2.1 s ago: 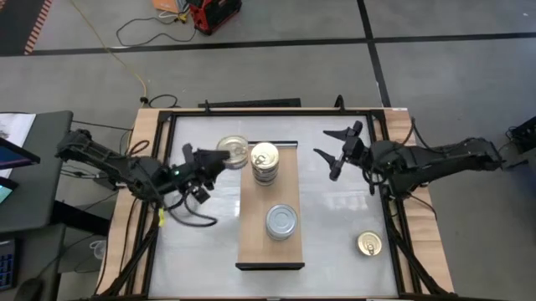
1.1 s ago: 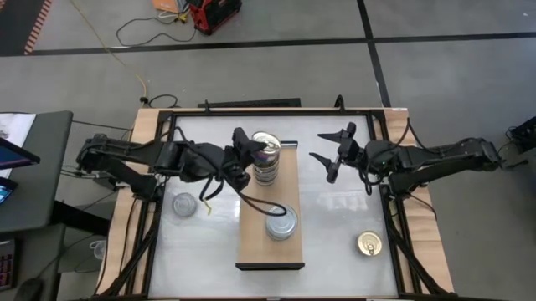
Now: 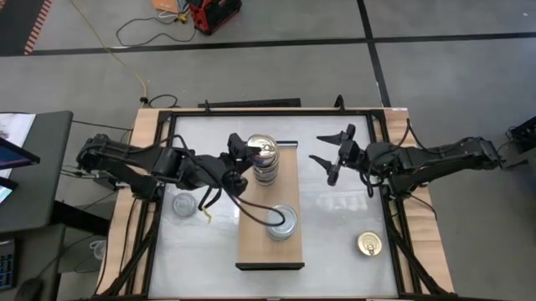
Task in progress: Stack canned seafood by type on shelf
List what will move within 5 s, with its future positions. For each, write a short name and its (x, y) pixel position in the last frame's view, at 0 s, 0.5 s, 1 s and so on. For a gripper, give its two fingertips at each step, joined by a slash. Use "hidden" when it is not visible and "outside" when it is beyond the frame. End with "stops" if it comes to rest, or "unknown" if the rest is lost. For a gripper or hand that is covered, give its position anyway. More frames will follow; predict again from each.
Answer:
robot's left gripper: (261, 149)/(257, 159) (258, 149)/(254, 160) (258, 154)/(254, 166) (264, 153)/(259, 165) (262, 152)/(257, 164) (256, 158)/(252, 171) (206, 158)/(209, 173) (193, 185)/(199, 196) (184, 208)/(190, 218) (181, 209)/(183, 215) (192, 224)/(192, 224)
robot's right gripper: (309, 155)/(317, 137) (304, 156)/(312, 139) (305, 156)/(312, 138) (305, 157)/(312, 139) (305, 157)/(312, 139) (305, 159)/(312, 141) (308, 160)/(316, 143) (307, 171)/(313, 153) (307, 175)/(313, 156) (307, 174)/(312, 155) (303, 172)/(309, 154)

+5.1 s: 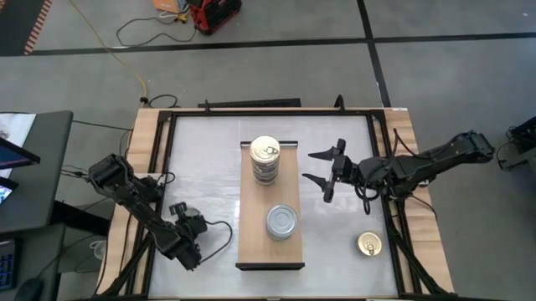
silver can with green label: (188, 218) (186, 215) hidden hidden hidden (189, 207) (203, 188) (220, 189) (237, 197) (250, 204) (246, 210)
robot's left gripper: (191, 222)/(191, 223) (195, 223)/(195, 224) (186, 205)/(188, 219) (178, 203)/(179, 217) (179, 211)/(180, 218) (192, 209)/(192, 216) (207, 179)/(208, 187) (228, 185)/(228, 195) (249, 189)/(248, 199) (255, 195)/(253, 205) (254, 196)/(252, 205)
robot's right gripper: (303, 172)/(308, 154) (302, 172)/(308, 154) (302, 173)/(308, 154) (302, 174)/(308, 156) (302, 174)/(308, 156) (310, 177)/(315, 157) (316, 176)/(323, 155) (316, 184)/(325, 161) (285, 198)/(286, 173) (269, 214)/(269, 189) (268, 221)/(266, 193)

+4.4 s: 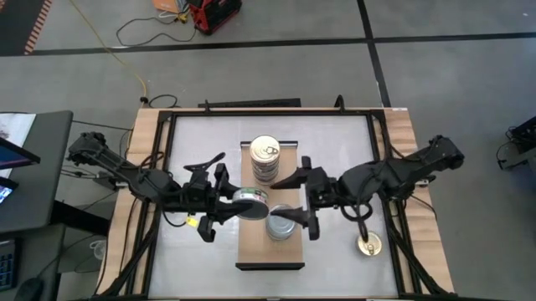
silver can with green label: (250, 203) (247, 209) (244, 215) (248, 219) (255, 216) (270, 213) (282, 219) stops
robot's left gripper: (253, 195)/(252, 204) (254, 193)/(253, 203) (250, 206)/(247, 214) (250, 200)/(248, 208) (262, 215)/(260, 222) (277, 203)/(277, 211) (286, 212)/(288, 220) (284, 210)/(287, 218) (285, 212)/(288, 221) (283, 206)/(287, 218) (283, 205)/(288, 217)
robot's right gripper: (272, 211)/(272, 186) (265, 219)/(264, 191) (287, 236)/(286, 207) (273, 237)/(274, 226) (291, 233)/(299, 213) (302, 235)/(307, 212) (318, 237)/(320, 213) (297, 243)/(299, 219) (291, 235)/(294, 211) stops

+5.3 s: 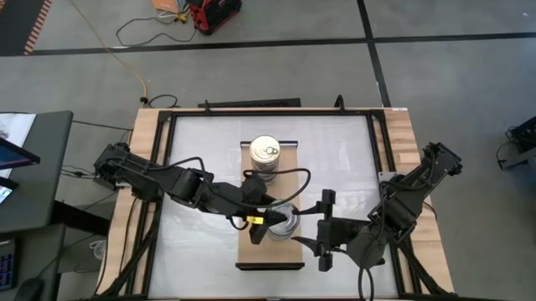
robot's left gripper: (283, 206)/(286, 219) (281, 209)/(284, 223) (279, 209)/(282, 223) (279, 209)/(282, 222) (280, 205)/(283, 220) (277, 197)/(281, 215) (265, 191)/(266, 217) (243, 250)/(239, 277) (232, 237)/(236, 262) (226, 236)/(231, 262) (224, 239)/(228, 265)
robot's right gripper: (292, 234)/(294, 210) (292, 235)/(294, 212) (292, 236)/(293, 212) (293, 239)/(292, 215) (293, 237)/(292, 213) (292, 237)/(292, 213) (304, 230)/(304, 206) (325, 217)/(328, 198) (361, 245)/(364, 228) stops

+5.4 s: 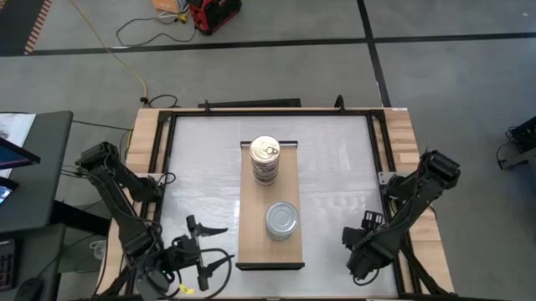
robot's left gripper: (229, 231)/(234, 255) (214, 233)/(222, 257) (215, 231)/(223, 256) (209, 229)/(218, 253) (208, 227)/(218, 251) (216, 233)/(223, 258) (240, 249)/(237, 273) (217, 215)/(214, 238) (200, 184)/(197, 205) stops
robot's right gripper: (364, 244)/(367, 228) (359, 247)/(363, 232) (369, 240)/(372, 224) (358, 226)/(361, 211) (344, 197)/(348, 182) (345, 202)/(350, 190) (342, 193)/(347, 181) (341, 198)/(344, 186) (344, 198)/(346, 186) (344, 191)/(344, 189) (344, 180)/(345, 178)

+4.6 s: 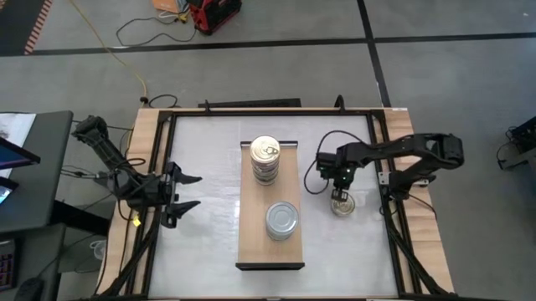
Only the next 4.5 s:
gold pull-tab can: (343, 205) (343, 205) (343, 205) (339, 202) (336, 199) (334, 196) (336, 198) (337, 198) (336, 199) (330, 200)
robot's right gripper: (342, 188)/(343, 187) (344, 183)/(345, 180) (343, 198)/(343, 187) (343, 194)/(343, 191) (343, 181)/(343, 180) (349, 173)/(351, 169) (341, 201)/(348, 187) (337, 203)/(347, 190) (335, 205)/(344, 192) (332, 209)/(340, 198)

